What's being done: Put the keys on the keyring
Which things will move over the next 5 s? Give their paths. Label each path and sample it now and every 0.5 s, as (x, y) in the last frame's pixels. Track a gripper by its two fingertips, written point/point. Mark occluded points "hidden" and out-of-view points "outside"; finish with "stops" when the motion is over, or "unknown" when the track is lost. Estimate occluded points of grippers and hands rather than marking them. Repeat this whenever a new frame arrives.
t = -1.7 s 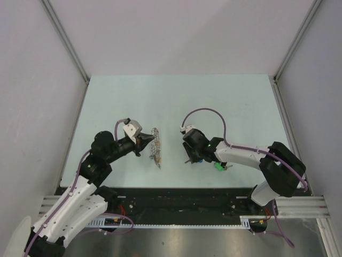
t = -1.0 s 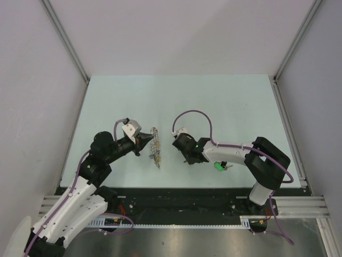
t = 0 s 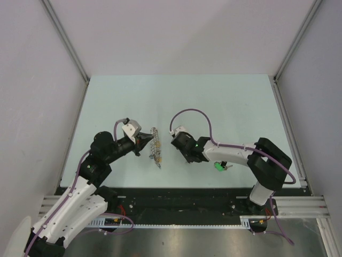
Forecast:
large metal keyring disc with keys: (156, 147) (158, 149) (159, 151) (162, 154) (165, 156) (170, 154) (173, 153) stops
key with blue tag: hidden (189, 140) (189, 145) (188, 147) (185, 145) (184, 146) (184, 147) (184, 148) (181, 147) stops
robot's left gripper: (153, 136)/(153, 136) (154, 137)/(154, 137) (157, 140)/(157, 140) (161, 144)/(161, 144) (163, 146)/(163, 146) (168, 146)/(168, 146) (174, 140)/(174, 140) (175, 143)/(175, 143) stops
robot's right gripper: (192, 155)/(192, 155) (185, 136)/(185, 136) (191, 142)/(191, 142) (188, 136)/(188, 136) (186, 138)/(186, 138) (184, 140)/(184, 140) (185, 140)/(185, 140) (183, 141)/(183, 141) (181, 141)/(181, 141) stops

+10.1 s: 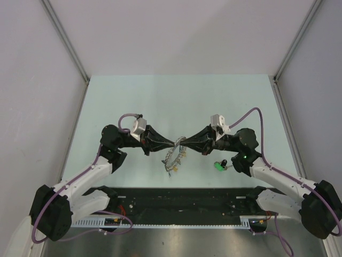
large metal keyring disc with keys: (175, 154) (175, 154) (175, 155) (174, 155) (174, 155) (174, 156) (174, 156) (173, 155) (173, 156) (175, 162) (176, 164)
key with blue tag: (180, 148) (179, 148) (179, 148) (179, 148) (178, 148) (176, 148) (175, 148) (176, 148) (173, 148) (178, 153) (181, 156)
robot's left gripper: (175, 144)/(175, 144) (175, 144)/(175, 144) (175, 144)/(175, 144) (175, 144)/(175, 144) (175, 144)/(175, 144) (175, 144)/(175, 144) (174, 142)/(174, 142) (173, 138)/(173, 138) (170, 138)/(170, 138) (162, 136)/(164, 139) (170, 145)/(173, 153)
robot's right gripper: (180, 142)/(180, 142) (179, 142)/(179, 142) (179, 143)/(179, 143) (179, 143)/(179, 143) (179, 143)/(179, 143) (177, 144)/(177, 144) (177, 144)/(177, 144) (176, 144)/(176, 144) (174, 144)/(174, 144) (174, 149)/(174, 149) (175, 152)/(175, 152)

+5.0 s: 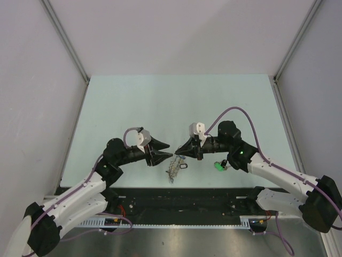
key with blue tag: (181, 156) (181, 157) (181, 157) (181, 157) (178, 154) (175, 152) (174, 153) (176, 154) (179, 156) (182, 158) (183, 158)
robot's left gripper: (170, 146)/(172, 153) (173, 150)/(174, 156) (175, 152)/(176, 155) (176, 154)/(176, 154) (174, 149)/(174, 149) (172, 145)/(172, 145) (171, 145)/(171, 145) (171, 146)/(172, 147) (171, 141)/(175, 150) (174, 147)/(175, 157) (177, 154)/(177, 159)

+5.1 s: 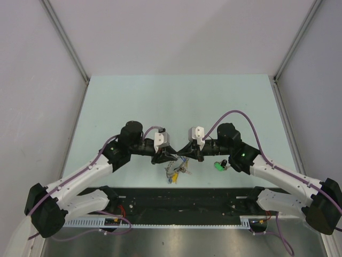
large metal keyring disc with keys: (177, 165) (175, 163) (174, 161) (173, 159) (173, 158) (171, 154) (168, 150) (163, 143) (158, 152) (157, 159) (158, 160)
key with blue tag: (183, 158) (178, 156) (175, 155) (175, 154) (175, 153) (174, 151) (168, 145) (162, 138) (170, 147) (176, 151) (176, 150)
robot's left gripper: (177, 154)/(177, 159) (178, 156)/(178, 156) (172, 151)/(172, 151) (172, 148)/(172, 148) (171, 144)/(171, 144) (168, 140)/(168, 140) (166, 134)/(166, 134) (162, 129)/(162, 129) (153, 127)/(153, 127) (138, 126)/(153, 127) (129, 125)/(147, 125)
robot's right gripper: (177, 153)/(177, 153) (177, 153)/(177, 153) (177, 151)/(177, 151) (176, 151)/(176, 151) (175, 149)/(175, 149) (176, 146)/(176, 144) (179, 144)/(185, 131) (184, 143)/(192, 130) (188, 146)/(197, 134) (193, 143)/(206, 133) (199, 138)/(215, 132)

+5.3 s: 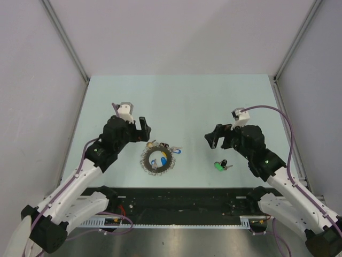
large metal keyring disc with keys: (158, 160) (158, 160) (158, 160) (158, 160) (158, 159) (166, 155) stops
robot's left gripper: (131, 127)/(149, 128) (133, 131)/(151, 133) (137, 131)/(154, 133) (149, 146)/(163, 148) (163, 162)/(172, 165) (176, 151)/(184, 153) (147, 124)/(162, 124) (125, 123)/(144, 124) stops
robot's right gripper: (206, 135)/(222, 132) (216, 131)/(234, 130) (221, 139)/(240, 141) (216, 145)/(233, 147) (208, 147)/(223, 148) (198, 152)/(212, 149) (183, 162)/(193, 155) (176, 166)/(183, 162) (171, 167)/(174, 165) (172, 167)/(174, 166) (173, 164)/(173, 164)

